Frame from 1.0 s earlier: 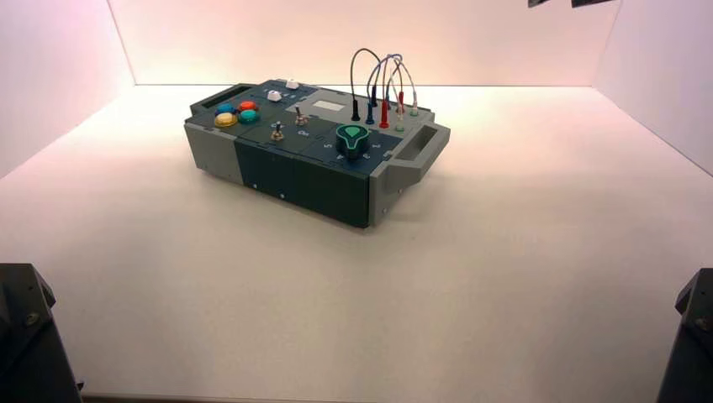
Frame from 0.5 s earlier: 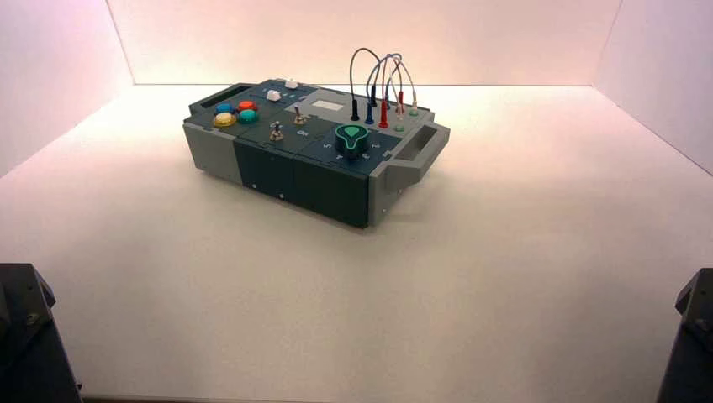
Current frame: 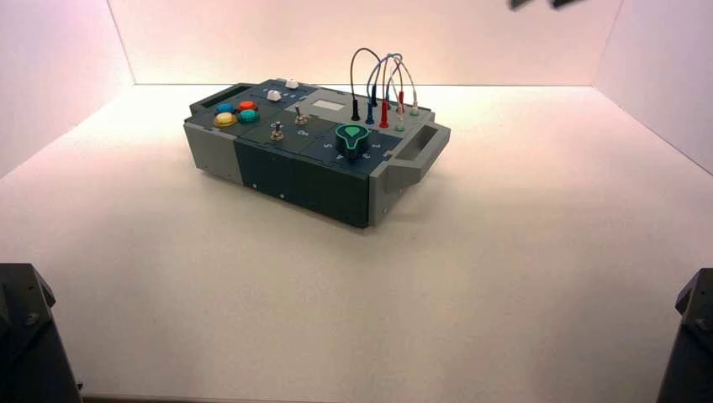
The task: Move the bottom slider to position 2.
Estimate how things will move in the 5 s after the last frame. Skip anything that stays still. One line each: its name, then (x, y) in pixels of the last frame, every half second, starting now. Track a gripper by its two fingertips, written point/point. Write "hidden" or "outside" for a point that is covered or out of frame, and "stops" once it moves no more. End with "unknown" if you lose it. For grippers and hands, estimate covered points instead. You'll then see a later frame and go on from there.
robot's left gripper: outside (242, 25)/(242, 25) (268, 58)/(268, 58) (280, 76)/(280, 76) (280, 87)/(280, 87) (277, 87)/(277, 87) (272, 88)/(272, 88) stops
robot's right gripper: outside/(591, 3) outside (491, 1)/(517, 3) (488, 3)/(513, 6) (486, 6)/(512, 9) (471, 14)/(497, 17) (470, 17)/(495, 20) (448, 15)/(474, 18) stops

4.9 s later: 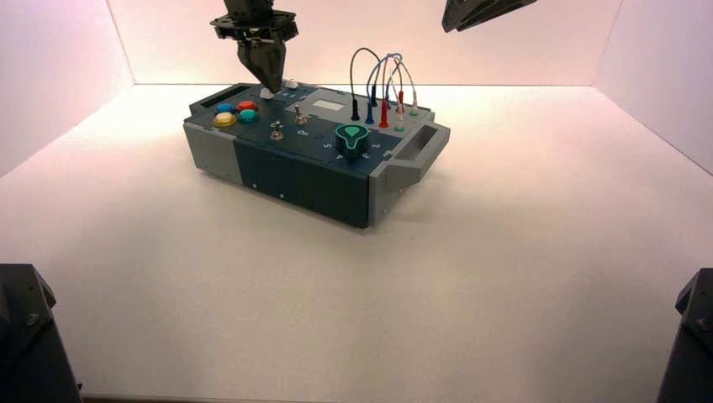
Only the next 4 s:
robot's left gripper: (273, 84)/(273, 84) (270, 84)/(270, 84) (270, 84)/(270, 84) (269, 84)/(270, 84) (269, 84)/(269, 84) (268, 84)/(268, 84) (267, 85)/(267, 85) (264, 75)/(264, 75) (256, 52)/(256, 52)

